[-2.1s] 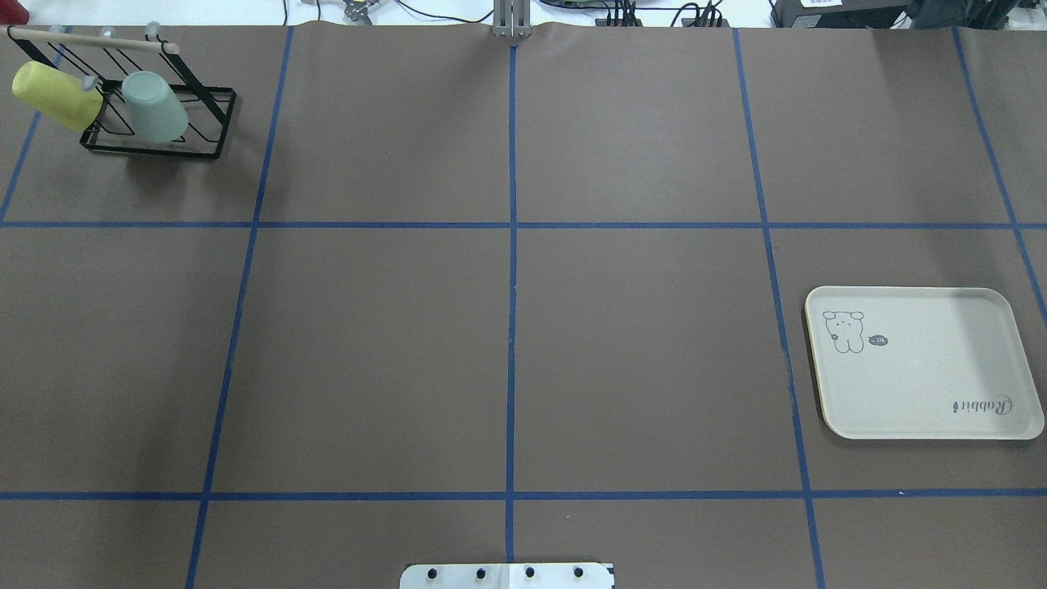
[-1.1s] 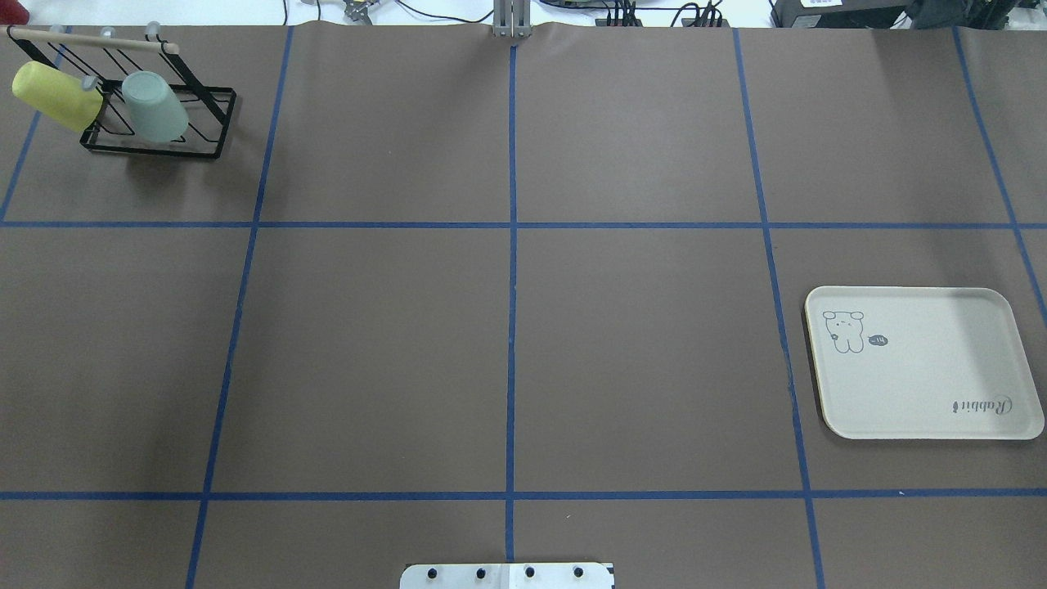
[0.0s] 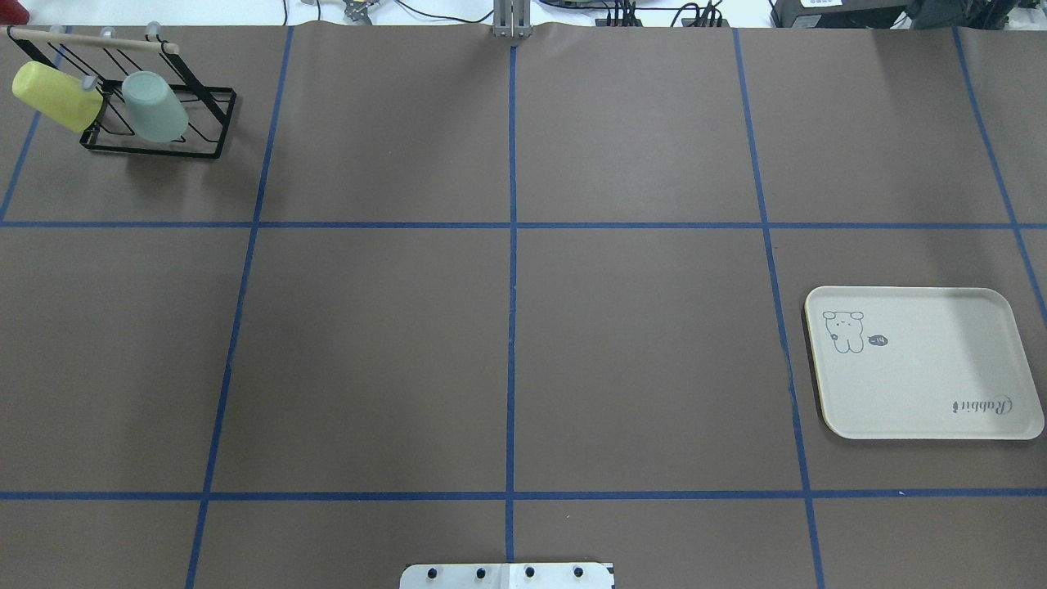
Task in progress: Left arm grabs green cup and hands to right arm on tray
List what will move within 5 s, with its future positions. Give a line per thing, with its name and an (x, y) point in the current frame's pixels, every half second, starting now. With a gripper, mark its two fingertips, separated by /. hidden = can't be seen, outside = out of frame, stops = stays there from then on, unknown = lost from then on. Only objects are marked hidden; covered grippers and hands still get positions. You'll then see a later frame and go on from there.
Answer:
robot's left gripper: outside/(1, 75) (8, 71)/(82, 66) (59, 90)/(131, 83) (86, 110)/(157, 102) (98, 117)/(168, 111) (125, 112)/(192, 109) (122, 104)/(190, 105) (110, 94)/(180, 97) (106, 96)/(176, 99) (105, 100)/(175, 104) (113, 96)/(182, 100)

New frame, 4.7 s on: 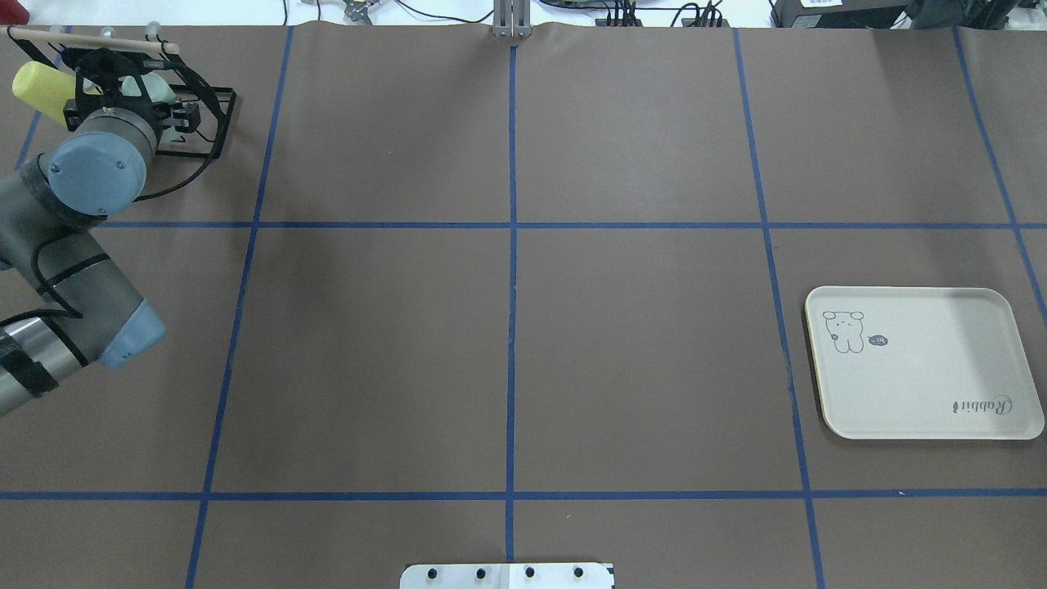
pale green cup: (155, 106) (155, 106) (153, 104) (147, 96) (138, 81) (139, 77) (146, 80) (145, 75) (136, 64) (132, 59) (128, 54)
robot's left gripper: (107, 100)/(176, 103) (114, 96)/(183, 100) (116, 95)/(179, 98) (116, 87)/(165, 89) (103, 62)/(153, 66) (104, 55)/(155, 60) (115, 64)/(166, 68) (113, 60)/(164, 65) (102, 45)/(154, 52) (101, 45)/(153, 52) (88, 34)/(143, 41)

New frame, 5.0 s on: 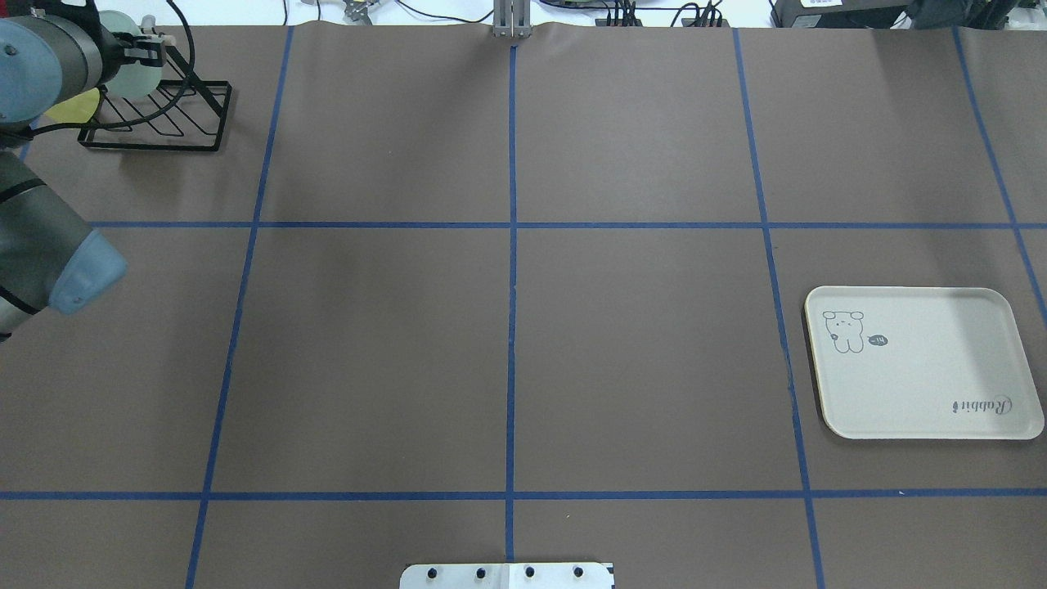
pale green cup: (128, 54) hidden hidden hidden hidden (419, 10) (449, 33) (476, 53) (471, 56) (471, 60) (488, 76)
robot's left gripper: (90, 36)/(145, 43) (76, 6)/(133, 13) outside outside outside (414, 32)/outside (453, 68)/(467, 5) (457, 76)/(471, 13) (453, 79)/(467, 17) (451, 81)/(465, 20) (464, 90)/(479, 28)
robot's right gripper: outside outside outside outside outside outside (1017, 72)/outside outside/(976, 36) outside/(907, 23) (802, 39)/(840, 83) (769, 81)/(801, 130)

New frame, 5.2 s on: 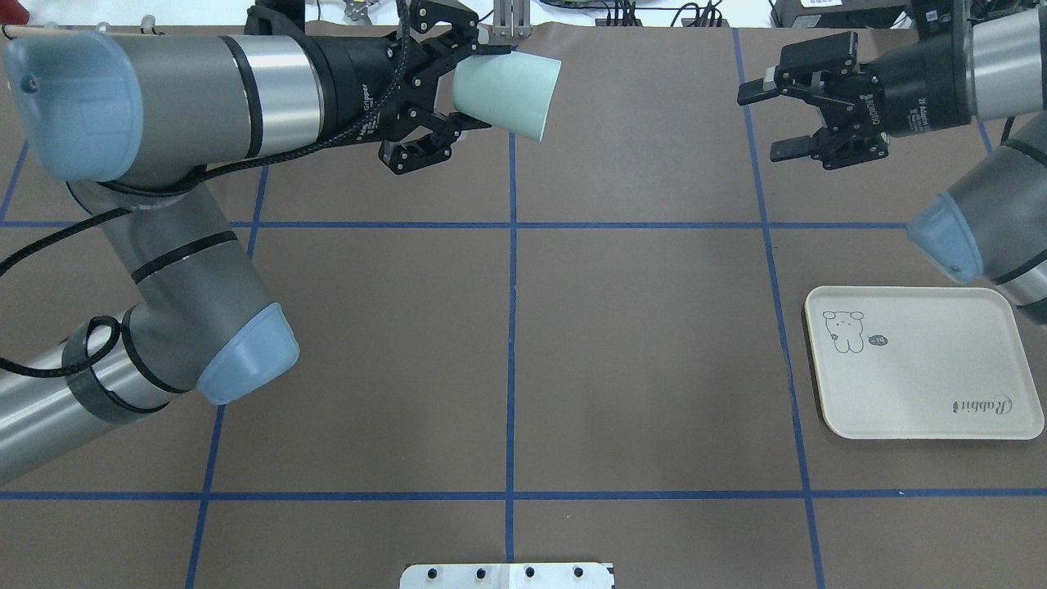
pale green cup: (507, 93) (524, 107) (517, 116) (501, 138) (495, 153) (496, 141) (496, 136) (501, 137) (507, 138) (517, 151) (517, 156)
robot's left gripper: (485, 111)/(501, 48) (511, 137)/(520, 67) (501, 146)/(503, 76) (482, 176)/(483, 110) (486, 188)/(486, 123) (488, 179)/(483, 112) (490, 176)/(482, 110) (497, 178)/(488, 111) (504, 179)/(495, 113) (520, 193)/(511, 127) (522, 196)/(513, 133)
robot's right gripper: (741, 99)/(770, 150) (694, 119)/(715, 173) (618, 155)/(634, 206) (605, 143)/(620, 192) (602, 140)/(618, 186) (591, 148)/(607, 193) (579, 161)/(594, 199) (572, 163)/(586, 199) stops

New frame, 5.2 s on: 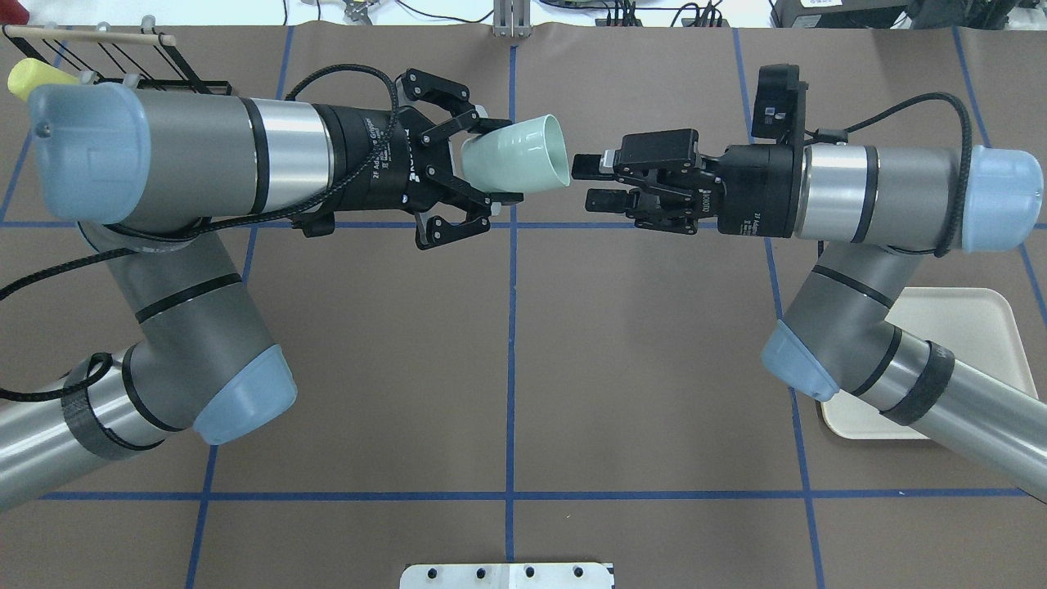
pale green cup: (515, 157) (514, 156) (519, 156) (525, 155) (531, 159) (538, 172) (541, 180) (544, 177) (547, 175) (549, 173) (565, 155)
robot's left gripper: (517, 194)/(508, 132) (514, 193)/(505, 131) (521, 194)/(511, 132) (525, 194)/(516, 131) (531, 194)/(521, 131) (538, 209)/(529, 147) (541, 217)/(533, 155) (540, 216)/(532, 154) (540, 218)/(532, 155) (533, 233)/(523, 141) (530, 232)/(521, 141)
robot's right gripper: (574, 168)/(586, 198) (581, 164)/(592, 194) (581, 155)/(592, 185) (576, 157)/(587, 187) (569, 155)/(580, 184) (565, 154)/(576, 181) (561, 159)/(570, 181) (561, 164)/(568, 181) (562, 170)/(565, 177) (568, 175)/(569, 178) (580, 158)/(581, 160)

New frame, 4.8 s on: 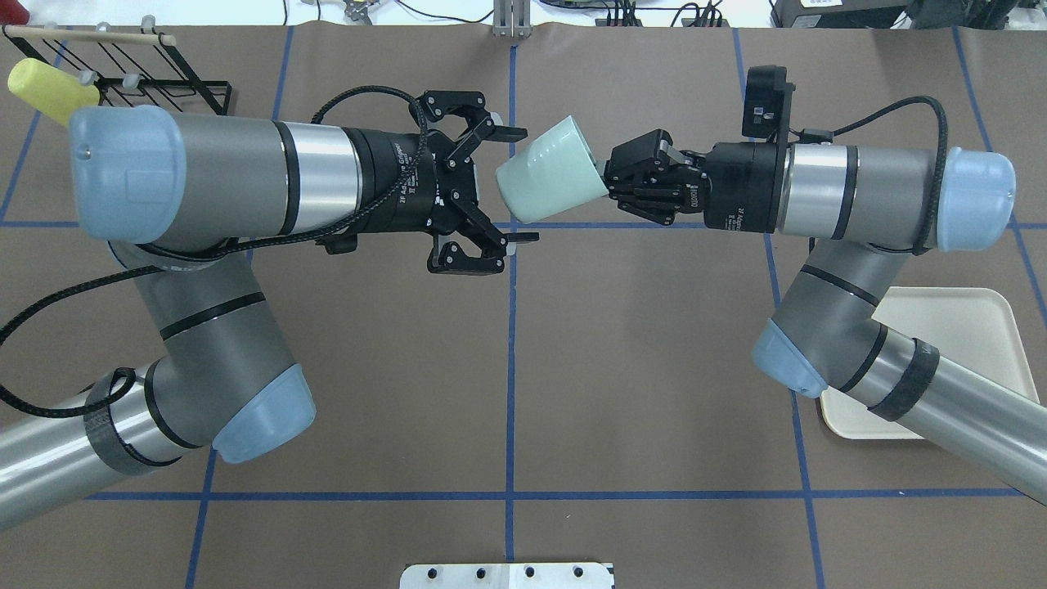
pale green cup: (551, 172) (588, 124) (658, 93) (737, 107) (816, 132) (894, 193) (943, 257) (937, 282) (928, 304) (934, 314) (932, 326)
robot's left gripper: (531, 233)/(522, 141) (528, 231)/(519, 140) (517, 222)/(513, 130) (478, 187)/(492, 100) (414, 145)/(455, 73) (337, 88)/(389, 25) (288, 57)/(347, 2) (278, 50)/outside (277, 52)/outside stops
robot's right gripper: (572, 169)/(573, 172) (606, 131)/(607, 133) (676, 96)/(678, 98) (764, 94)/(766, 95) (847, 133)/(850, 133) (921, 195)/(924, 195) (959, 248)/(963, 247) (962, 279)/(965, 278) (942, 293)/(946, 292) (958, 299)/(962, 298) (946, 313)/(949, 312)

